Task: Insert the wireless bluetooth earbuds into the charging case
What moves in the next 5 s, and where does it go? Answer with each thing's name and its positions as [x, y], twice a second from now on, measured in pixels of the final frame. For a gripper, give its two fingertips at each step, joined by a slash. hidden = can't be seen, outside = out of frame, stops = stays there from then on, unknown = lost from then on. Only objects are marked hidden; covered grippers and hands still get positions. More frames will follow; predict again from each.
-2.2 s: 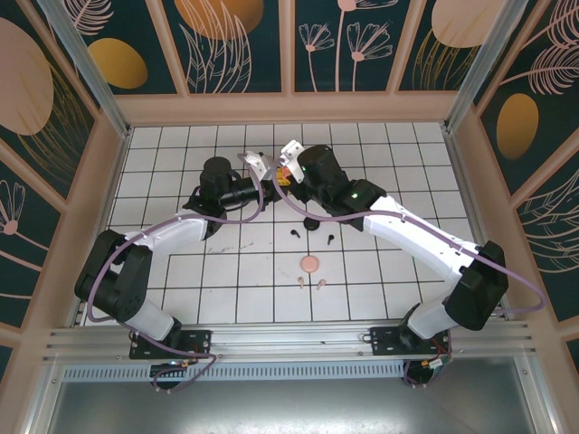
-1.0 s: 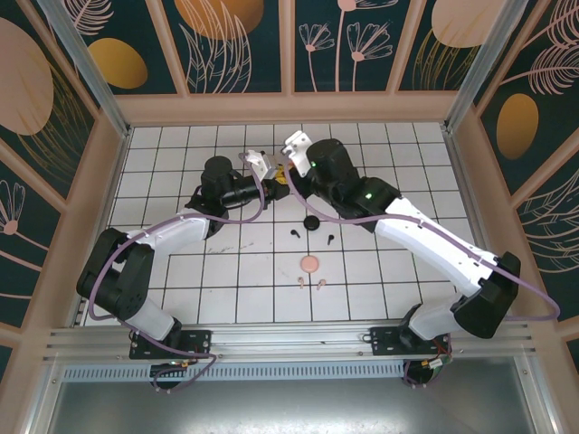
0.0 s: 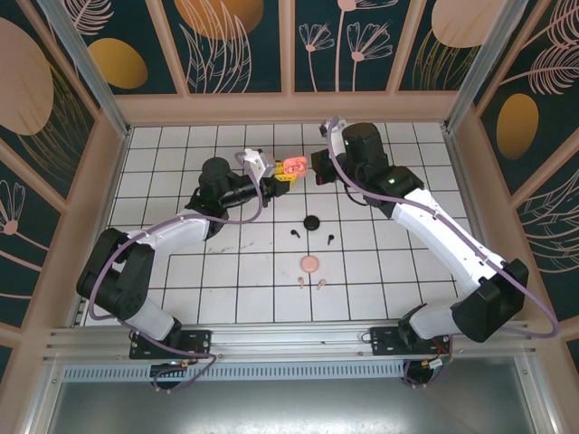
robot's right gripper: [314, 156]/[314, 156] [308, 159]/[308, 159] [308, 163]/[308, 163] [310, 162]/[310, 162] [312, 155]/[312, 155] [306, 159]/[306, 159] [303, 163]/[303, 163] [305, 163]/[305, 162] [301, 161]/[302, 161] [311, 160]/[311, 160] [305, 155]/[305, 155]

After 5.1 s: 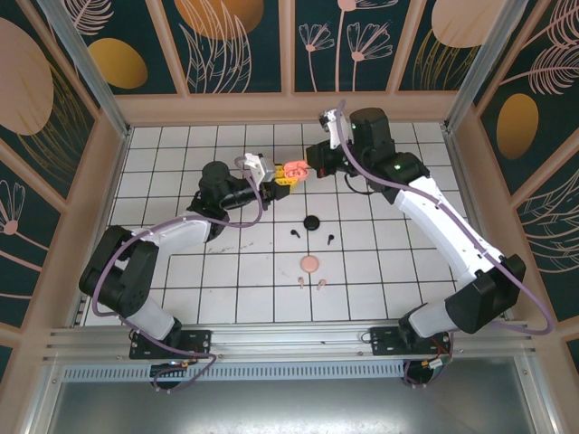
coral rectangular charging case: [296, 170] [294, 171] [293, 170] [293, 170] [294, 170] [295, 170] [296, 171] [296, 174] [291, 183] [286, 193] [286, 194]
robot's left gripper: [294, 173]/[297, 179] [292, 174]/[295, 181] [292, 174]/[295, 181] [293, 174]/[295, 180] [293, 174]/[295, 180] [293, 174]/[295, 180] [293, 171]/[295, 177] [295, 172]/[298, 177] [284, 185]/[287, 185] [279, 190]/[286, 189] [247, 180]/[260, 177]
robot's right gripper: [306, 153]/[306, 153] [310, 165]/[310, 165] [307, 169]/[307, 169] [302, 173]/[302, 173] [310, 166]/[310, 166] [306, 146]/[306, 146] [287, 149]/[287, 149] [334, 141]/[334, 141] [340, 185]/[341, 186] [323, 189]/[336, 193] [303, 217]/[326, 220]

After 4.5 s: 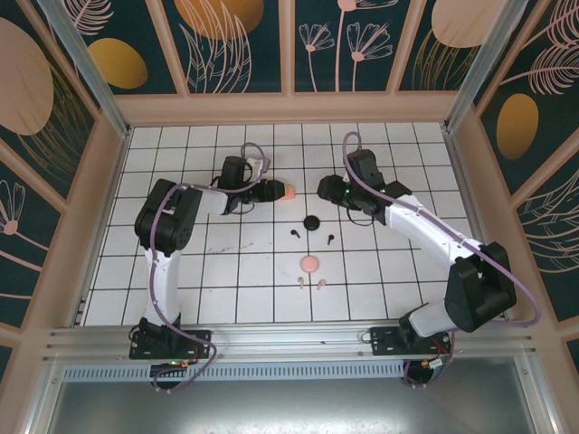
round pink charging case: [309, 264] [309, 264] [309, 264] [309, 264] [308, 264] [302, 242] [289, 202] [278, 193] [271, 192] [269, 192] [274, 188]
robot's left gripper: [279, 190]/[286, 189] [247, 179]/[260, 177] [208, 161]/[231, 155] [195, 173]/[216, 160] [198, 184]/[214, 167] [211, 183]/[223, 174] [241, 203]/[250, 201] [259, 212]/[265, 211] [263, 201]/[269, 200] [266, 196]/[269, 196] [268, 196]/[269, 196]
robot's right gripper: [323, 189]/[336, 193] [303, 218]/[326, 221] [300, 252]/[324, 256] [296, 257]/[319, 262] [302, 259]/[317, 262] [296, 245]/[309, 249] [285, 190]/[296, 196] [272, 185]/[283, 192] [266, 188]/[276, 195] [264, 188]/[274, 195] [263, 172]/[281, 186]

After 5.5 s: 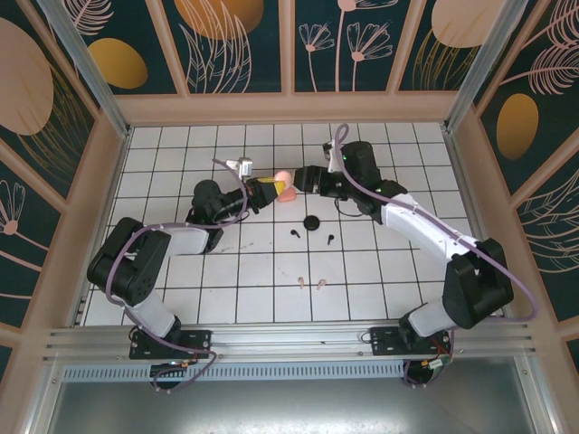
round pink charging case: [283, 181] [289, 190] [289, 187] [290, 185] [290, 185] [289, 184] [290, 181] [291, 183] [292, 187] stops
robot's left gripper: [281, 182]/[282, 183] [288, 191]/[289, 192] [288, 188]/[289, 189] [288, 187]/[289, 188] [289, 189]/[289, 191] [289, 188]/[289, 189] [288, 186]/[289, 188] [284, 165]/[290, 176] [287, 183]/[290, 192] [291, 194]/[291, 201] [291, 195]/[292, 201]
robot's right gripper: [294, 177]/[311, 180] [295, 183]/[307, 180] [294, 186]/[302, 184] [308, 190]/[316, 190] [302, 187]/[308, 186] [297, 187]/[301, 186] [296, 183]/[296, 183] [309, 178]/[310, 178] [311, 188]/[311, 188] [298, 188]/[298, 188] [297, 188]/[297, 188]

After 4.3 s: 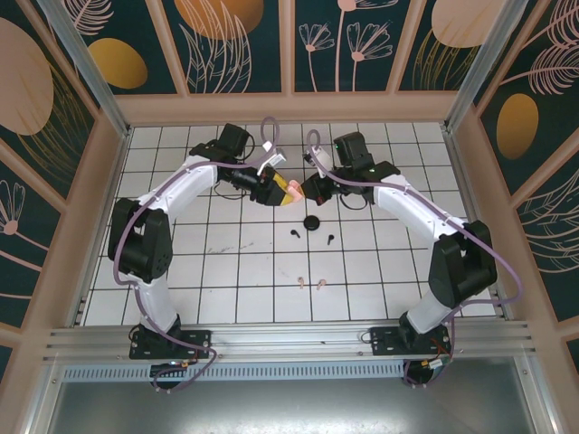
round pink charging case: [293, 190] [292, 188] [292, 187] [291, 185] [291, 183] [288, 177] [259, 156] [242, 147] [229, 148] [224, 150] [224, 150]
robot's left gripper: [290, 191]/[291, 198] [291, 195]/[291, 201] [291, 194]/[291, 200] [292, 190]/[294, 195] [291, 186]/[292, 189] [289, 184]/[290, 186] [262, 160]/[265, 163] [242, 143]/[246, 146] [232, 153]/[236, 156] stops
robot's right gripper: [301, 189]/[301, 189] [297, 189]/[297, 189] [297, 188]/[297, 188] [298, 186]/[298, 185] [298, 182]/[298, 182] [297, 179]/[309, 172] [302, 220]/[317, 217] [297, 267]/[312, 266] [295, 276]/[307, 275] stops

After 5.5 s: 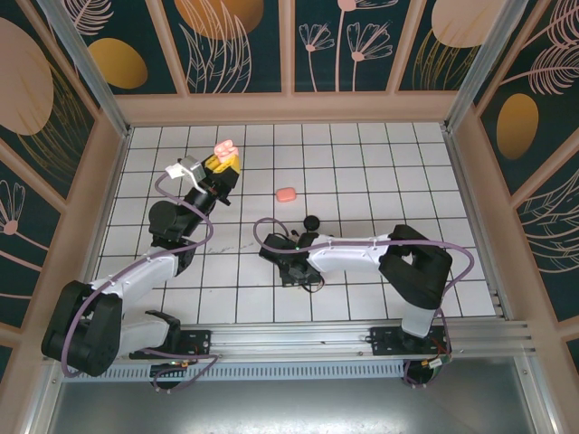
round pink charging case: [226, 150] [229, 158] [240, 171] [257, 170] [264, 164] [264, 162] [265, 162] [266, 162] [267, 163] [270, 163] [271, 159]
robot's left gripper: [231, 153]/[235, 156] [232, 159]/[237, 162] [243, 173]/[248, 178] [261, 173]/[265, 179] [268, 166]/[272, 172] [269, 163]/[272, 169] [270, 162]/[274, 168] [272, 164]/[276, 170] [273, 164]/[276, 171] [275, 165]/[278, 171] [276, 161]/[279, 167]
robot's right gripper: [297, 278]/[300, 277] [299, 266]/[300, 266] [303, 183]/[304, 183] [289, 140]/[290, 140] [278, 153]/[279, 153] [271, 153]/[272, 153] [264, 158]/[264, 158] [266, 156]/[266, 155] [268, 158]/[268, 158] [272, 161]/[272, 160] [272, 164]/[272, 163]

